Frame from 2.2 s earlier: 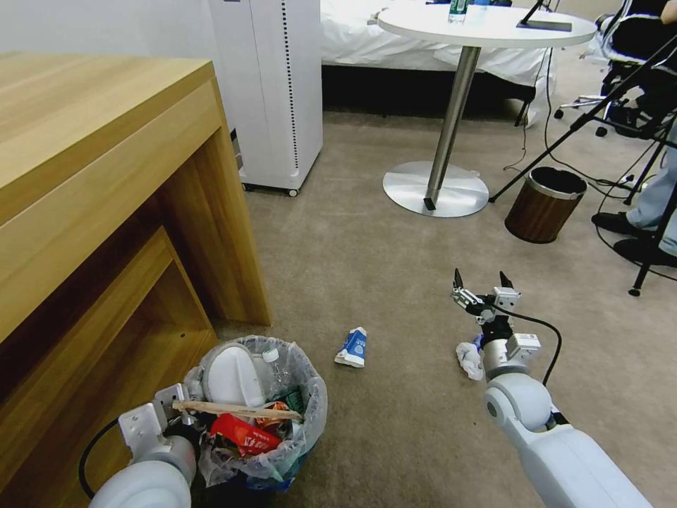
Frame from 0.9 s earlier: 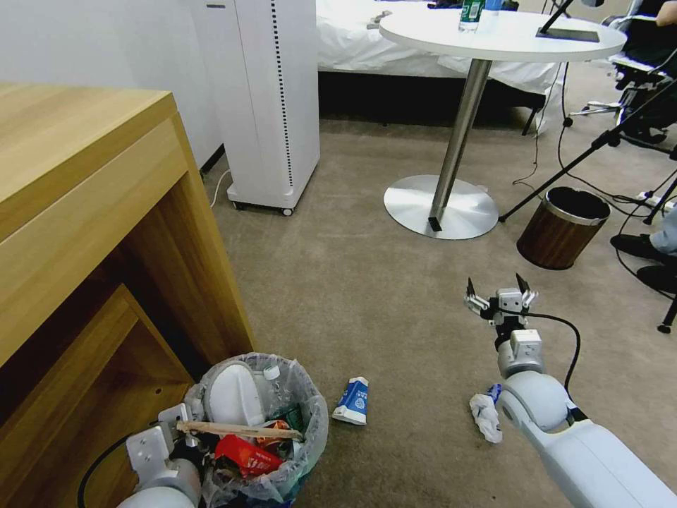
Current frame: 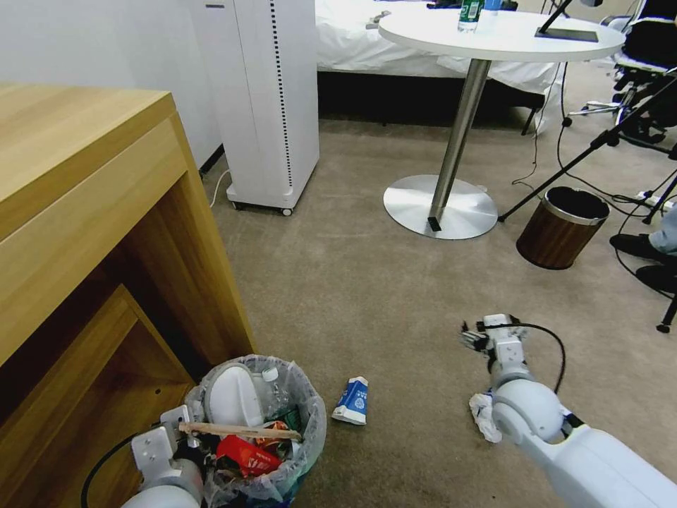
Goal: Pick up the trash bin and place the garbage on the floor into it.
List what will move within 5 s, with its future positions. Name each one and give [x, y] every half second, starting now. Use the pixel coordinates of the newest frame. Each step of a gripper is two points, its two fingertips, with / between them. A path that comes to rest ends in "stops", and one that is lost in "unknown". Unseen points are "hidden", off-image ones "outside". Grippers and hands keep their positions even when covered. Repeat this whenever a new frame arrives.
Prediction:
trash bin with plastic liner: [256, 437] [254, 440] [254, 442] [254, 443] [258, 444] [262, 444] [265, 445] [267, 448] [268, 451] stops
robot's left gripper: [203, 425]/[204, 425] [204, 428]/[204, 428] [202, 429]/[202, 429] [201, 429]/[201, 429] [205, 434]/[206, 434] [207, 435]/[207, 434] [214, 434]/[214, 434] [216, 441]/[216, 441] [217, 443]/[217, 443] [215, 447]/[215, 447] [215, 448]/[215, 448]
robot's right gripper: [518, 318]/[472, 323] [472, 302]/[429, 309] [452, 282]/[411, 296] [425, 297]/[384, 308] [400, 321]/[362, 330] [395, 327]/[359, 340] [385, 352]/[353, 369] [359, 368]/[328, 386] [374, 383]/[343, 400] [364, 380]/[333, 397] [370, 387]/[339, 403]

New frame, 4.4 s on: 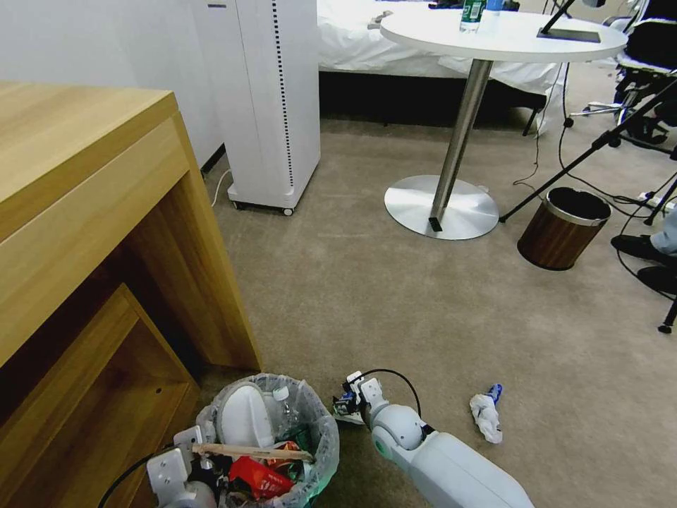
trash bin with plastic liner: [269, 454] [268, 455] [268, 457] [269, 456] [275, 448] [279, 442] [276, 442] [275, 447] [275, 448] [281, 450] [295, 456]
crushed blue paper cup: [352, 402] [353, 402] [355, 400] [368, 375] [355, 324] [300, 330] [261, 403] [280, 413] [300, 420] [309, 430] [319, 441]
robot's left gripper: [215, 446]/[216, 446] [215, 448]/[215, 448] [214, 449]/[214, 448] [215, 448]/[215, 448] [220, 440]/[220, 440] [235, 432]/[235, 432] [228, 433]/[229, 433] [227, 438]/[227, 438] [225, 439]/[226, 439] [230, 438]/[231, 438] [242, 441]/[243, 441]
robot's right gripper: [365, 380]/[334, 397] [369, 385]/[338, 402] [364, 391]/[345, 400] [360, 384]/[357, 385] [370, 296]/[370, 296] [287, 327]/[287, 327] [259, 397]/[259, 397] [278, 407]/[277, 407] [291, 382]/[270, 405] [387, 283]/[346, 301] [502, 293]/[458, 302]

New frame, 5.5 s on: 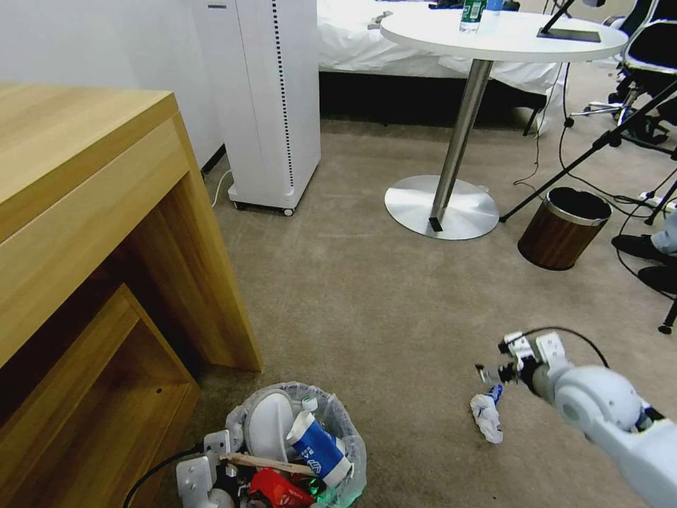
trash bin with plastic liner: [296, 461] [299, 462] [302, 462] [306, 448] [309, 427] [314, 426] [317, 433] [318, 436] stops
crushed blue paper cup: [319, 448] [323, 449] [327, 450] [331, 434] [334, 410] [339, 412] [342, 422] stops
crumpled white and blue wrapper: [487, 414] [487, 414] [487, 414] [487, 414] [487, 414] [487, 413] [489, 411] [486, 406] [447, 327] [356, 331] [325, 380]
robot's left gripper: [242, 450]/[242, 450] [243, 466]/[243, 466] [246, 471]/[246, 470] [256, 438]/[256, 438] [260, 422]/[260, 422] [262, 419]/[262, 419] [264, 425]/[264, 425] [265, 429]/[265, 429] [266, 427]/[266, 427] [270, 429]/[270, 429] [272, 432]/[272, 431]
robot's right gripper: [517, 354]/[476, 366] [534, 404]/[496, 422] [521, 394]/[484, 410] [517, 390]/[482, 407] [505, 400]/[471, 418] [504, 410]/[471, 428] [502, 409]/[479, 421] [485, 404]/[479, 406] [467, 359]/[467, 359] [358, 323]/[358, 323] [322, 377]/[322, 378]

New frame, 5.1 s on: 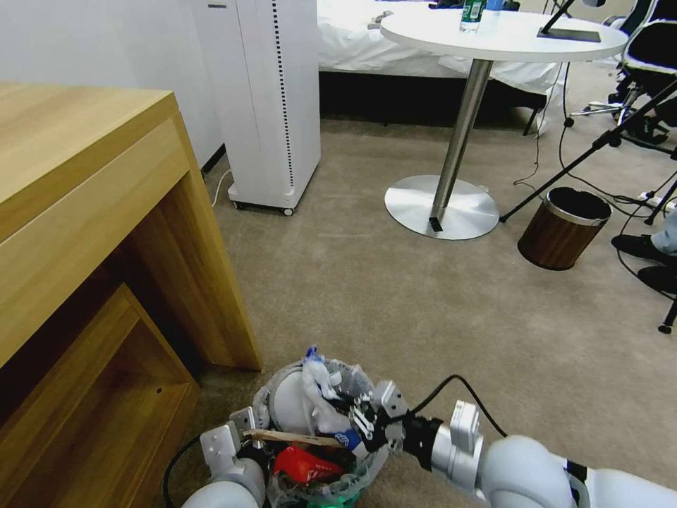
trash bin with plastic liner: [320, 437] [318, 439] [318, 438] [317, 442] [319, 442] [330, 434] [343, 421] [350, 404] [356, 394] [361, 397] [362, 400]
crushed blue paper cup: [344, 428] [340, 427] [340, 427] [338, 429] [340, 429] [350, 423] [363, 411] [371, 395] [377, 387] [380, 391] [382, 393]
crumpled white and blue wrapper: [323, 391] [322, 408] [325, 408] [321, 411] [325, 413] [335, 406] [346, 393] [354, 377] [360, 368] [366, 372] [366, 374]
robot's left gripper: [271, 430]/[272, 430] [269, 433]/[269, 432] [268, 433]/[268, 433] [264, 437]/[264, 437] [266, 436]/[266, 436] [273, 423]/[273, 423] [290, 408]/[290, 408] [300, 392]/[301, 392] [308, 379]/[308, 379] [315, 382]/[315, 382] [317, 388]/[317, 388]
robot's right gripper: [324, 390]/[324, 390] [328, 422]/[328, 422] [334, 416]/[334, 416] [334, 406]/[321, 427] [343, 379]/[317, 426] [382, 266]/[345, 305] [434, 210]/[389, 240] [456, 199]/[409, 224] [463, 196]/[415, 218] [456, 199]/[410, 220] [456, 201]/[410, 221]

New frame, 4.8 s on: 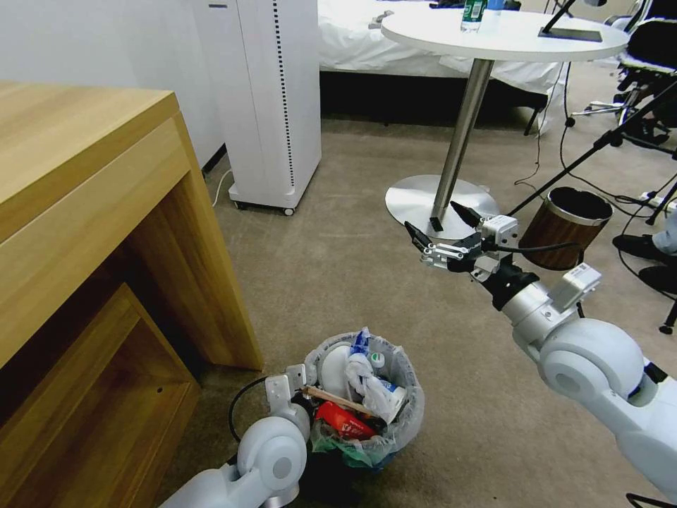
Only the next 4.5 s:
trash bin with plastic liner: [364, 401] [360, 394] [358, 386] stops
crushed blue paper cup: [383, 395] [378, 385] [374, 373] stops
crumpled white and blue wrapper: [368, 376] [364, 367] [364, 357] [363, 356] [357, 358] stops
robot's left gripper: [317, 387]/[317, 387] [311, 391]/[322, 389] [295, 388]/[328, 382] [287, 377]/[330, 364] [258, 342]/[303, 327] [168, 305]/[223, 291] [147, 312]/[206, 296] [162, 324]/[220, 308] [171, 327]/[228, 311] [169, 331]/[225, 314]
robot's right gripper: [454, 203]/[408, 223] [458, 201]/[411, 220] [458, 206]/[412, 224] [461, 220]/[416, 237] [463, 226]/[418, 241] [571, 260]/[515, 260] [662, 315]/[592, 300] [656, 317]/[585, 302] [638, 320]/[569, 306] [634, 320]/[566, 305]

